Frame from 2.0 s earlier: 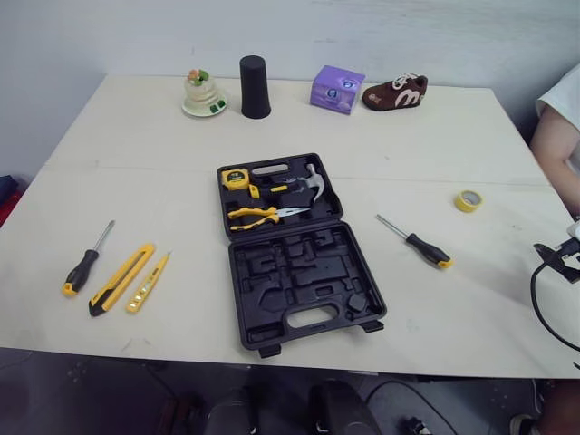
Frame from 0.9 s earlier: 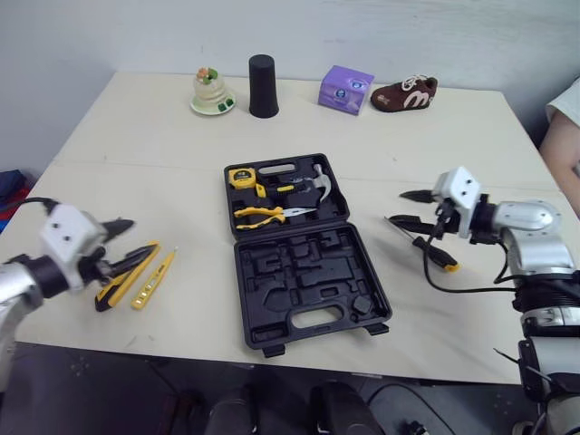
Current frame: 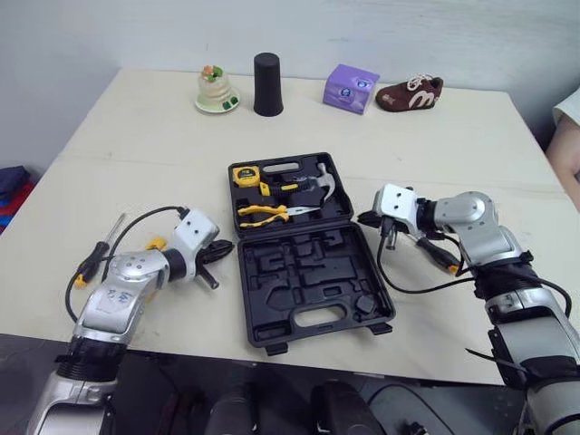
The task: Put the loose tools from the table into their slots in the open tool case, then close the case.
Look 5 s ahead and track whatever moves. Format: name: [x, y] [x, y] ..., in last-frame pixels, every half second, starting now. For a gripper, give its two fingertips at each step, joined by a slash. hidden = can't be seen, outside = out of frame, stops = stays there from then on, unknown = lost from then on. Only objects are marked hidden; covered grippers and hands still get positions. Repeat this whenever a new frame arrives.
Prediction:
black tool case: [305, 251] [305, 251] [305, 259] [304, 263] [299, 263] [291, 263] [287, 263] [299, 263] [301, 263] stops
flathead screwdriver: [97, 255] [101, 252] [105, 249] [107, 249] [99, 254] [85, 263] [82, 265] [97, 255] [111, 238] [126, 222] [169, 220]
Phillips screwdriver: [432, 249] [437, 253] [441, 254] [441, 254] [433, 250] [422, 246] [419, 245] [432, 250] [436, 252] [439, 254] [440, 254]
yellow voltage tester pen: [157, 276] [160, 275] [164, 273] [166, 273] [159, 278] [149, 284] [145, 286] [159, 277] [161, 277] stops
yellow utility knife: [133, 273] [137, 270] [139, 269] [140, 268] [133, 273] [122, 279] [119, 282] [133, 272] [136, 271] stops
left gripper: [231, 242]/[234, 247] [241, 234]/[242, 238] [247, 234]/[247, 238] [176, 215]/[186, 227] outside outside [0, 258]/[11, 264] [26, 270]/[72, 274] [68, 248]/[100, 256] [111, 226]/[128, 237] [167, 220]/[173, 233]
right gripper: [358, 216]/[357, 221] [355, 227]/[355, 233] [364, 244]/[364, 249] [410, 231]/[406, 245] [518, 223]/[491, 241] outside [494, 196]/[461, 216] [367, 186]/[356, 237] [376, 189]/[364, 241] [384, 192]/[372, 245] [396, 200]/[382, 252]

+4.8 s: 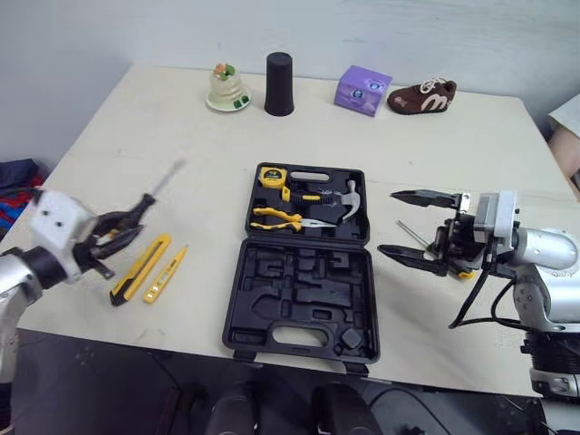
black tool case: [304, 264] [304, 263] [303, 262] [302, 262] [304, 261] [304, 261] [303, 262] [301, 268] [301, 266] [299, 266] [292, 265]
flathead screwdriver: [134, 212] [221, 233] [288, 250] [279, 253] [280, 254] [280, 254] [280, 255] [279, 261] [277, 259] [275, 259] [268, 258]
Phillips screwdriver: [441, 255] [439, 253] [437, 252] [436, 252] [435, 252] [435, 252] [434, 253] [430, 256] [434, 254] [433, 254] [424, 248]
yellow voltage tester pen: [165, 275] [163, 275] [162, 275] [162, 275] [162, 275] [162, 275] [163, 276] [166, 281] [159, 283] [157, 284] [151, 286]
yellow utility knife: [140, 270] [139, 270] [138, 269] [138, 269] [137, 269] [137, 269] [138, 271] [141, 278] [136, 278] [133, 279] [126, 282]
left gripper: [136, 213]/[144, 227] [214, 232]/[216, 243] [275, 248]/[272, 257] [271, 250]/[268, 260] [290, 240]/[287, 252] [292, 240]/[290, 245] [292, 250]/[291, 255] [267, 244]/[270, 254] [139, 204]/[160, 227] [0, 250]/[19, 254] [60, 235]/[84, 253]
right gripper: [390, 194]/[377, 247] [405, 208]/[391, 258] [415, 218]/[399, 266] [405, 212]/[387, 260] [402, 216]/[385, 263] [402, 227]/[386, 273] [402, 229]/[387, 274] [428, 229]/[408, 270] [532, 211]/[492, 243] outside outside

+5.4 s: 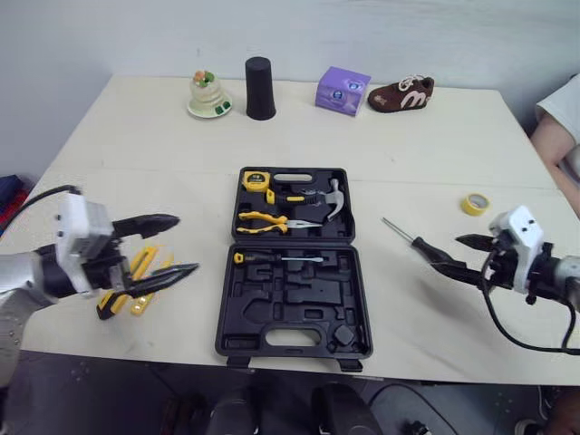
Phillips screwdriver: [426, 250] [382, 260] [339, 270] [304, 278] [307, 274] [310, 271] [312, 269] [312, 269] [312, 270] [314, 274] [318, 275]
left gripper: [179, 219]/[199, 266] [186, 236]/[203, 285] [192, 254]/[207, 304] [196, 268]/[210, 320] [192, 270]/[207, 322] [188, 273]/[205, 324] [186, 271]/[204, 321] [188, 264]/[206, 313] [189, 265]/[208, 313] [190, 268]/[210, 314] [77, 240]/[125, 265]
right gripper: [455, 238]/[430, 264] [406, 248]/[390, 271] [357, 258]/[351, 278] [317, 265]/[319, 283] [318, 264]/[320, 281] [319, 263]/[320, 279] [312, 266]/[315, 280] [301, 269]/[303, 278] [300, 267]/[299, 273] [301, 269]/[300, 275] [406, 215]/[397, 235]

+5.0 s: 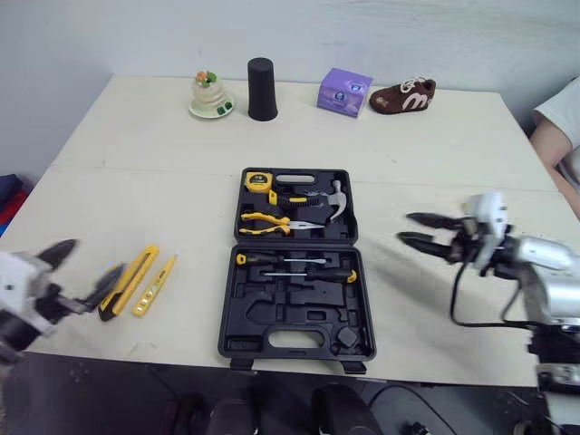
yellow voltage tester pen: [154, 286] [148, 289] [143, 292] [146, 291] [149, 288] [153, 285] [159, 282] [159, 266] [222, 262] [263, 281] [263, 282]
yellow utility knife: [129, 283] [123, 286] [116, 289] [121, 287] [124, 285] [128, 282] [135, 278] [132, 279] stops
left gripper: [77, 240]/[125, 265] [42, 248]/[72, 264] [7, 257]/[20, 264] [68, 263]/[106, 278] [115, 287]/[161, 296] [134, 295]/[174, 299] [142, 289]/[170, 293] [150, 273]/[164, 278] [212, 258]/[216, 274] [251, 273]/[249, 289] [251, 276]/[248, 290]
right gripper: [406, 215]/[397, 235] [459, 213]/[435, 229] [512, 211]/[474, 223] [419, 183]/[394, 214] [356, 198]/[353, 248] [334, 208]/[335, 266] [330, 208]/[322, 267] [334, 217]/[332, 275] [361, 218]/[356, 272] [366, 223]/[362, 275] [367, 221]/[361, 273]

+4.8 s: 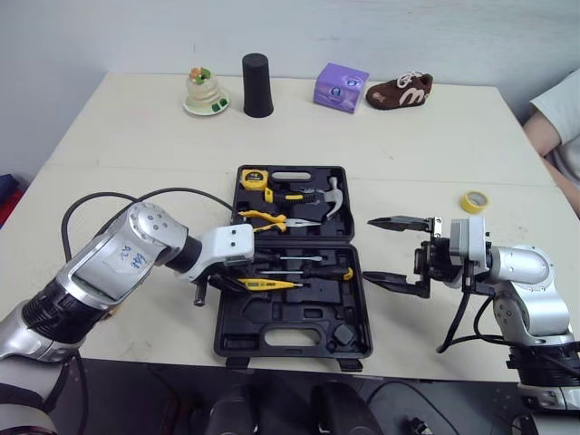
black tool case: [294, 264] [298, 261] [297, 260] [295, 260] [295, 260] [295, 261] [298, 262] [288, 263] [281, 264] stops
flathead screwdriver: [269, 257] [272, 255] [271, 255] [270, 255] [270, 255] [271, 255] [272, 256] [263, 258] [257, 258] stops
Phillips screwdriver: [314, 274] [318, 271] [316, 269] [314, 269] [315, 269] [315, 270] [318, 271] [309, 270] [303, 269] stops
yellow utility knife: [126, 281] [131, 279] [127, 280] [125, 281] [126, 281] [128, 283] [131, 283] [116, 292] [107, 297] stops
left gripper: [248, 278]/[246, 293] [255, 273]/[252, 289] [268, 263]/[261, 290] [273, 262]/[269, 282] [270, 274]/[268, 280] [273, 276]/[271, 282] [275, 263]/[273, 269] [86, 233]/[121, 248] [8, 277]/[29, 286] [11, 289]/[39, 295] [49, 287]/[94, 293]
right gripper: [366, 222]/[362, 275] [367, 220]/[360, 272] [366, 225]/[358, 276] [363, 228]/[357, 280] [365, 230]/[358, 282] [367, 235]/[362, 286] [388, 231]/[381, 281] [543, 220]/[505, 244] [578, 241]/[539, 260] [479, 217]/[451, 250] [378, 202]/[369, 249]

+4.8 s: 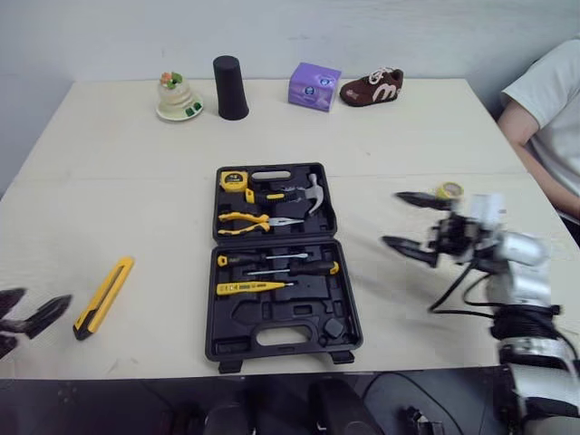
black tool case: [279, 263] [282, 263] [284, 263] [284, 263] [286, 262] stops
flathead screwdriver: [256, 258] [258, 258] [260, 258] [260, 258] [262, 258] [266, 257] stops
Phillips screwdriver: [300, 269] [303, 269] [305, 269] [305, 269] [307, 269] [311, 270] stops
yellow voltage tester pen: [251, 287] [254, 287] [255, 286] [255, 286] [257, 286] stops
yellow utility knife: [103, 298] [107, 295] [110, 293] [111, 293] [160, 300] [242, 310] [289, 313] stops
left gripper: [26, 290]/[72, 295] [84, 282]/[127, 290] [101, 285]/[143, 292] [101, 292]/[135, 297] [153, 299]/[175, 306] [236, 306]/[247, 320] [284, 308]/[287, 325] [285, 303]/[285, 319] [294, 304]/[294, 316] [304, 305]/[303, 312] [303, 306]/[302, 312]
right gripper: [394, 194]/[381, 238] [354, 214]/[351, 266] [336, 218]/[337, 273] [335, 213]/[333, 267] [350, 219]/[348, 273] [375, 233]/[373, 285] [389, 241]/[386, 293] [385, 241]/[381, 293] [384, 243]/[379, 294] [383, 245]/[376, 295] [387, 253]/[380, 302]

